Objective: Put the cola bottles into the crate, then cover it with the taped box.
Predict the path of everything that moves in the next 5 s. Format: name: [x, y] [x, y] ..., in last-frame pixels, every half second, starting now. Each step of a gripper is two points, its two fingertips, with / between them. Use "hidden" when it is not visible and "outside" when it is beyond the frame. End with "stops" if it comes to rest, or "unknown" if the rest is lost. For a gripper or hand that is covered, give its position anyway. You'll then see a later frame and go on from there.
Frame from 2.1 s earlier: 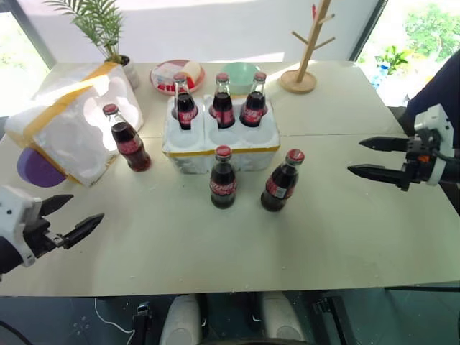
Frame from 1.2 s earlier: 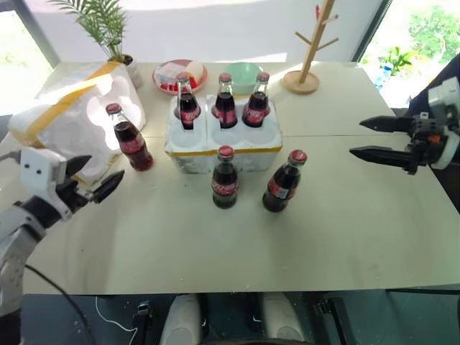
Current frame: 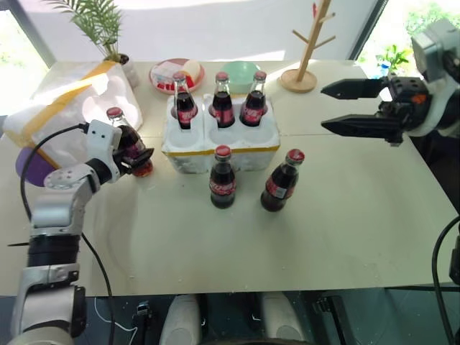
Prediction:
glass cola bottle: [131, 144] [149, 115] [182, 108] [188, 121] [187, 128] stops
glass cola bottle: [225, 180] [225, 180] [225, 180] [225, 180] [225, 180] [225, 180] [225, 180] [226, 168] [230, 137] [233, 105] [234, 110]
left gripper: [126, 137]/[154, 149] [158, 114]/[177, 132] [187, 109]/[205, 126] [191, 109]/[208, 130] [184, 109]/[195, 138] [185, 130]/[191, 165] [209, 153]/[215, 183] [224, 152]/[233, 179] [229, 129]/[242, 150] [235, 105]/[252, 120] [237, 105]/[255, 120]
right gripper: [321, 91]/[321, 124] [319, 97]/[316, 128] [319, 100]/[311, 130] [321, 98]/[310, 128] [322, 87]/[313, 119] [324, 77]/[316, 113] [324, 88]/[316, 123] [324, 95]/[316, 128] stops

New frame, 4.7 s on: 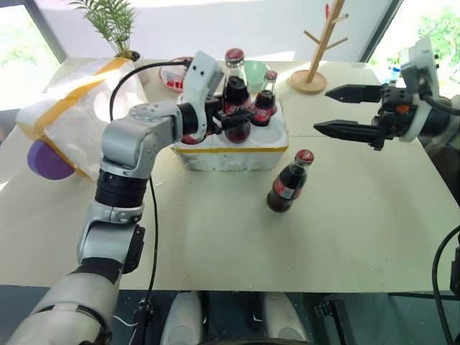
glass cola bottle: [236, 99] [233, 118] [229, 125] stops
glass cola bottle: [282, 183] [282, 183] [282, 183] [282, 183] [282, 182] [280, 132] [270, 99] [260, 124] stops
left gripper: [238, 101]/[256, 114] [237, 108]/[254, 124] [202, 86]/[213, 112] [166, 116]/[167, 151] [160, 141]/[158, 176] [160, 131]/[163, 165] [158, 124]/[165, 157] [141, 124]/[152, 156] [70, 139]/[87, 167] [17, 157]/[34, 181] [48, 160]/[60, 175]
right gripper: [324, 94]/[313, 126] [324, 98]/[313, 129] [342, 119]/[329, 147] [323, 159]/[311, 184] [289, 174]/[274, 193] [276, 127]/[257, 142] [264, 97]/[246, 110] [287, 115]/[270, 132] [337, 115]/[324, 141] [334, 125]/[325, 154] [331, 131]/[321, 160]

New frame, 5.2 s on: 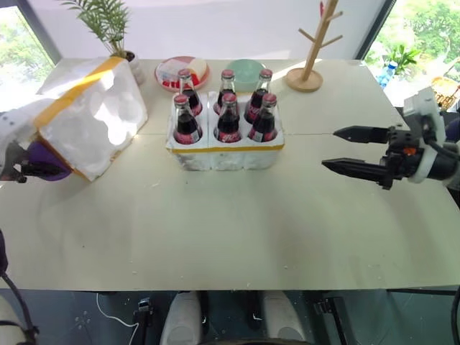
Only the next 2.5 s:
white foam box with yellow tape: [83, 118] [120, 58] [209, 57] [225, 81] [225, 101] [225, 101]
left gripper: [55, 161]/[63, 170] [76, 94]/[81, 101] [132, 51]/[134, 61] [145, 67]/[147, 79] [130, 100]/[133, 130] [79, 128]/[101, 153]
right gripper: [333, 134]/[321, 162] [341, 129]/[330, 156] [342, 129]/[330, 155] [340, 131]/[327, 156] [340, 133]/[326, 158] [341, 129]/[329, 153]

